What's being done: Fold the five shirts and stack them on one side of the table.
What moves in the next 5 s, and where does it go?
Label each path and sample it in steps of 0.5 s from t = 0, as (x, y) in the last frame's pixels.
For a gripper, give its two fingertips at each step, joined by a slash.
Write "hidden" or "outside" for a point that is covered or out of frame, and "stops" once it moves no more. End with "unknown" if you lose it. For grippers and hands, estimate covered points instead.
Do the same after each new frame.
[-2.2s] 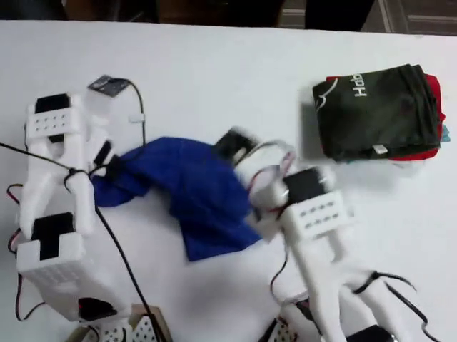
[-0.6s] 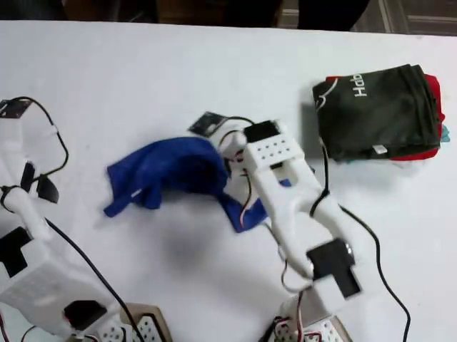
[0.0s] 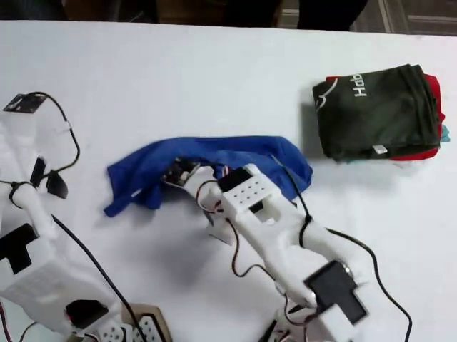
blue T-shirt: (211, 174) (211, 175) (205, 170) (205, 170) (205, 170) (205, 170) (206, 168) (199, 166) (200, 165) (210, 173) (216, 196)
left gripper: (52, 200)/(66, 197) (52, 200)/(66, 197) (74, 192)/(92, 190) (108, 193)/(131, 195) (116, 204)/(137, 212) (115, 207)/(125, 210) (113, 187)/(117, 189) (96, 155)/(101, 157) (44, 130)/(51, 130) (2, 118)/(6, 117) (0, 122)/(0, 120)
right gripper: (221, 227)/(236, 212) (231, 202)/(236, 198) (250, 179)/(256, 174) (287, 168)/(293, 164) (293, 167)/(298, 163) (293, 167)/(298, 163) (292, 156)/(298, 153) (299, 128)/(305, 125) (326, 115)/(335, 110) (370, 130)/(383, 124) (414, 175)/(431, 169)

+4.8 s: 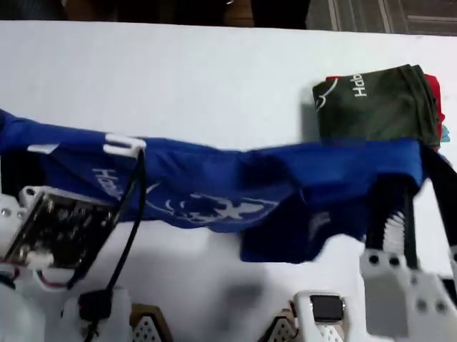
blue T-shirt: (214, 187) (218, 210) (214, 244) (218, 248) (211, 200) (204, 151) (207, 158) (208, 152) (208, 167) (209, 178) (210, 186)
left gripper: (0, 120)/(0, 118) (0, 125)/(0, 123) (0, 145)/(0, 143) (0, 161)/(3, 159) (31, 129)/(36, 128) (63, 96)/(69, 96) (89, 89)/(94, 89) (107, 67)/(112, 68) (119, 103)/(124, 103) (119, 133)/(124, 134) (111, 161)/(116, 162)
right gripper: (403, 151)/(418, 145) (431, 210)/(450, 204) (456, 255)/(456, 249) (456, 261)/(456, 255) (393, 166)/(396, 162) (328, 71)/(336, 68) (289, 81)/(295, 78) (284, 61)/(290, 58) (283, 99)/(288, 95) (285, 138)/(291, 134) (291, 177)/(297, 173)

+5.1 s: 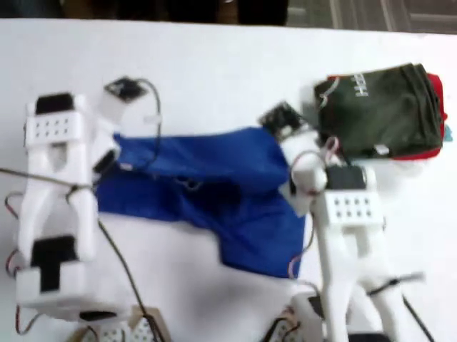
blue T-shirt: (210, 188) (211, 192) (213, 194) (211, 195) (209, 194) (206, 185) (203, 176) stops
left gripper: (109, 166)/(114, 167) (114, 205)/(119, 207) (107, 210)/(112, 212) (98, 184)/(110, 183) (91, 161)/(106, 158) (88, 151)/(99, 150) (85, 142)/(91, 141) (79, 140)/(87, 138) (70, 140)/(83, 136) (76, 160)/(91, 158) (93, 196)/(108, 198)
right gripper: (292, 185)/(298, 181) (295, 227)/(301, 223) (293, 249)/(299, 246) (293, 206)/(304, 200) (290, 168)/(304, 160) (280, 151)/(291, 145) (270, 134)/(277, 130) (262, 130)/(273, 125) (255, 129)/(271, 122) (246, 152)/(265, 143) (241, 201)/(259, 190)

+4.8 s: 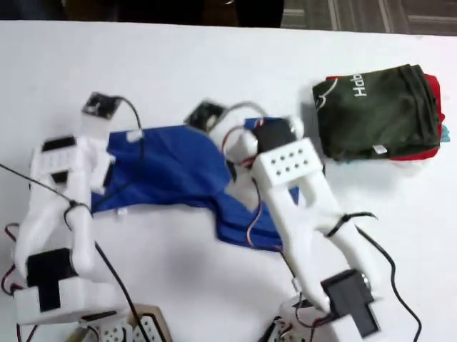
blue T-shirt: (201, 175) (201, 175) (201, 175) (201, 176) (201, 178) (202, 181) (202, 183) (202, 183) (201, 180) (198, 167) (198, 163)
left gripper: (91, 190)/(107, 192) (94, 204)/(109, 206) (95, 204)/(109, 205) (98, 205)/(108, 206) stops
right gripper: (239, 189)/(257, 177) (244, 220)/(261, 208) (243, 224)/(260, 212) (244, 217)/(259, 206) (245, 220)/(259, 208) (238, 234)/(252, 221) (235, 243)/(248, 230) (239, 236)/(250, 227) (248, 215)/(253, 211) (257, 156)/(263, 152) (261, 134)/(270, 130)

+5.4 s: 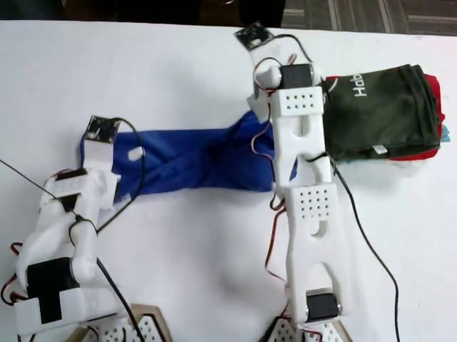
right gripper: (264, 116)/(275, 112) (231, 138)/(249, 128) (239, 131)/(256, 122) (259, 140)/(273, 132) (269, 137)/(282, 130) (270, 127)/(284, 120) (260, 140)/(272, 133) (262, 123)/(274, 117) (252, 132)/(266, 124) (239, 146)/(255, 137) (229, 161)/(246, 150)

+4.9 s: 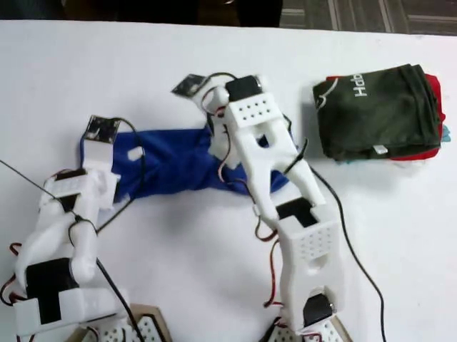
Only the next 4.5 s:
blue T-shirt: (193, 162) (192, 162) (192, 162) (192, 162) (192, 162) (192, 161) (195, 153) stops
right gripper: (228, 158)/(246, 148) (228, 163)/(245, 152) (224, 155)/(241, 144) (220, 155)/(237, 144) (216, 164)/(233, 153) (227, 165)/(239, 156) (235, 134)/(246, 126) (251, 133)/(263, 127) (269, 141)/(283, 134) (283, 147)/(298, 140)

